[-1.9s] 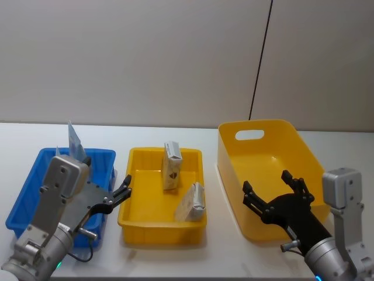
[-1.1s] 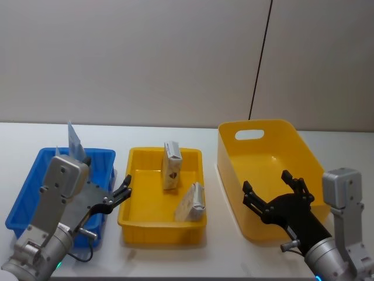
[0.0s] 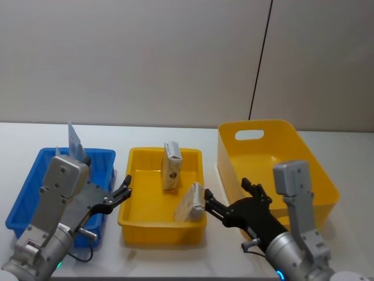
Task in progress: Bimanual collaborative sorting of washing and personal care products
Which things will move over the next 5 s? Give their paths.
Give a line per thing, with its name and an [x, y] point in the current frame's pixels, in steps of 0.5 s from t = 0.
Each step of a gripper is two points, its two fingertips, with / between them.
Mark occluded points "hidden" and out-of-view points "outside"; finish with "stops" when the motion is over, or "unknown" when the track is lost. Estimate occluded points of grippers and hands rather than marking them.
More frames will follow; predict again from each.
small white and beige carton: [191, 204] [191, 204] [191, 204] [191, 204] [189, 203] [187, 202] [181, 199] [178, 196] [181, 191] [204, 171] [226, 152]
robot's right gripper: [207, 191]/[243, 180] [193, 197]/[228, 189] [182, 205]/[215, 197] [175, 208]/[208, 200] [170, 206]/[203, 197] [166, 203]/[198, 194] [162, 201]/[192, 192] [167, 199]/[183, 194] [168, 195]/[179, 191] [167, 176]/[179, 171] [194, 146]/[207, 142]

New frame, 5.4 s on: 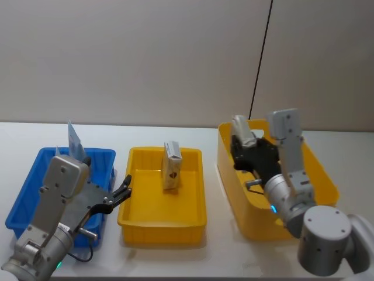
small white and beige carton: [244, 137] [256, 159] [269, 182] [276, 195] stops
light blue and white cleanser tube: [65, 189] [65, 189] [65, 189] [65, 189] [65, 189] [65, 189] [65, 189] [65, 189] [64, 188] [66, 185] [72, 180]
robot's left gripper: [91, 159]/[128, 178] [91, 159]/[128, 178] [91, 159]/[128, 178] [90, 159]/[128, 178] [65, 157]/[104, 175] [41, 159]/[81, 172] [45, 166]/[82, 177] [49, 173]/[81, 182] [56, 176]/[72, 180] [62, 165]/[71, 169] [72, 150]/[73, 150]
robot's right gripper: [235, 137]/[248, 134] [257, 146]/[270, 143] [251, 152]/[279, 145] [244, 149]/[278, 140] [243, 148]/[277, 138] stops

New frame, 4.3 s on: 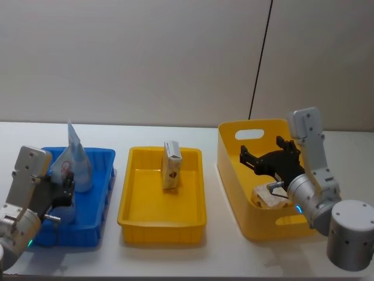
light blue and white cleanser tube: [63, 187] [69, 182] [75, 177] [91, 160] [109, 141] [139, 136] [172, 136] [194, 138] [203, 141] [205, 142] [206, 143]
robot's left gripper: [60, 172]/[70, 175] [68, 156]/[70, 157] [76, 144]/[77, 145] [81, 132]/[82, 133] [104, 106]/[105, 107] [141, 93]/[143, 94] [177, 94]/[179, 95] [201, 101]/[202, 102] [209, 104]/[210, 105] [211, 105]/[212, 106] [212, 106]/[213, 106]
robot's right gripper: [242, 147]/[277, 137] [242, 147]/[276, 137] [242, 147]/[276, 137] [242, 147]/[276, 137] [242, 147]/[276, 137] [242, 147]/[276, 137] [240, 149]/[274, 139] [227, 158]/[259, 144] [221, 174]/[250, 155] [221, 184]/[247, 161] [206, 183]/[231, 158]

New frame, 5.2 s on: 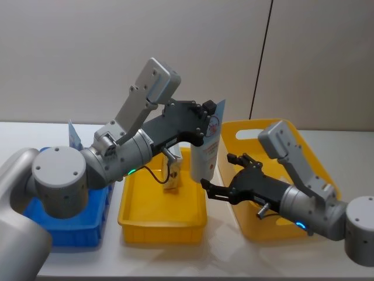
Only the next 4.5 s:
light blue and white cleanser tube: [206, 143] [206, 143] [206, 143] [205, 142] [203, 142] [205, 142] [231, 135] [257, 130] [280, 132] [283, 143]
robot's left gripper: [213, 106]/[213, 106] [212, 106]/[213, 106] [212, 106]/[213, 106] [212, 106]/[213, 106] [212, 103]/[216, 108] [207, 96]/[225, 114] [200, 91]/[230, 120] stops
robot's right gripper: [202, 182]/[227, 157] [193, 177]/[219, 153] [183, 175]/[208, 152] [180, 169]/[197, 154] [179, 167]/[196, 153] [182, 165]/[199, 152] [204, 158]/[222, 149] [236, 152]/[256, 146] [263, 158]/[283, 152] [266, 163]/[292, 155]

